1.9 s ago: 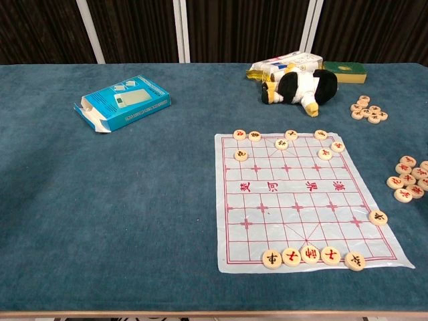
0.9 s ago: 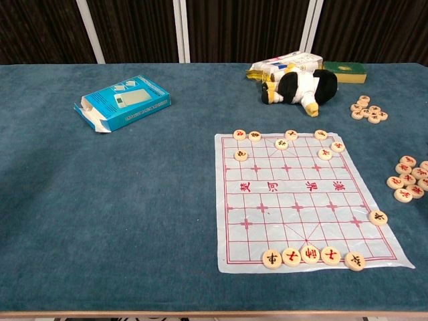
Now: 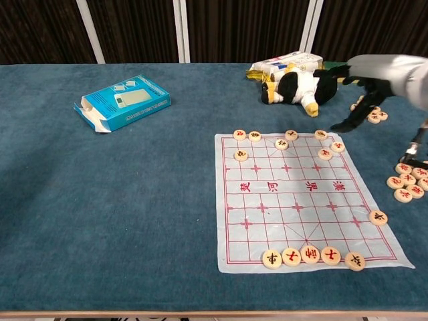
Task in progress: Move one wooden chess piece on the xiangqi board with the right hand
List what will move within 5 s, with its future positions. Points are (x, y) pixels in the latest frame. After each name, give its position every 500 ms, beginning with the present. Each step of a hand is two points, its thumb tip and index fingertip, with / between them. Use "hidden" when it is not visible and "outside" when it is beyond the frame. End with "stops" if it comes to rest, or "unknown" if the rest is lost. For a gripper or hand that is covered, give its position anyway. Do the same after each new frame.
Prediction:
round wooden chess piece with red character: (239, 134) (239, 134) (239, 134) (239, 134) (239, 134) (239, 134) (239, 134) (239, 134) (236, 132) (239, 117) (272, 103)
right robot hand: (332, 128)/(320, 79) (264, 131)/(261, 97) (243, 140)/(241, 115) (239, 143)/(239, 126) (238, 142)/(238, 128) (240, 141)/(240, 127) (240, 142)/(241, 128) (240, 142)/(242, 129) (238, 139)/(240, 127) (239, 124)/(243, 111) (274, 111)/(276, 96)

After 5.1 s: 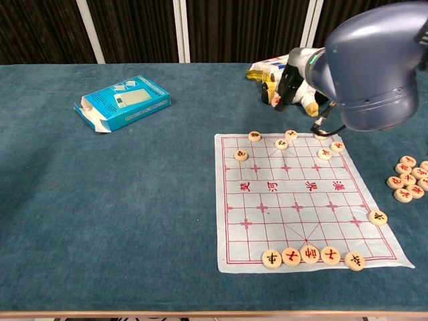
round wooden chess piece with red character: (278, 102) (290, 113) (295, 120) (296, 125) (293, 128) stops
right robot hand: (279, 109)/(281, 94) (290, 120)/(294, 106) (296, 128)/(299, 114) (296, 132)/(300, 118) (294, 134)/(297, 121) (291, 135)/(295, 122) (293, 135)/(296, 122) (293, 136)/(296, 123) (293, 137)/(295, 124) (292, 135)/(294, 121) (288, 122)/(291, 108)

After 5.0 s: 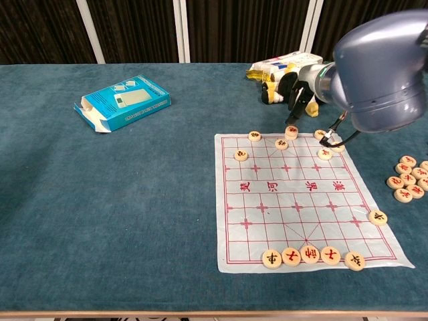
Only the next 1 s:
right robot hand: (288, 122)/(291, 108) (307, 102)/(296, 72) outside

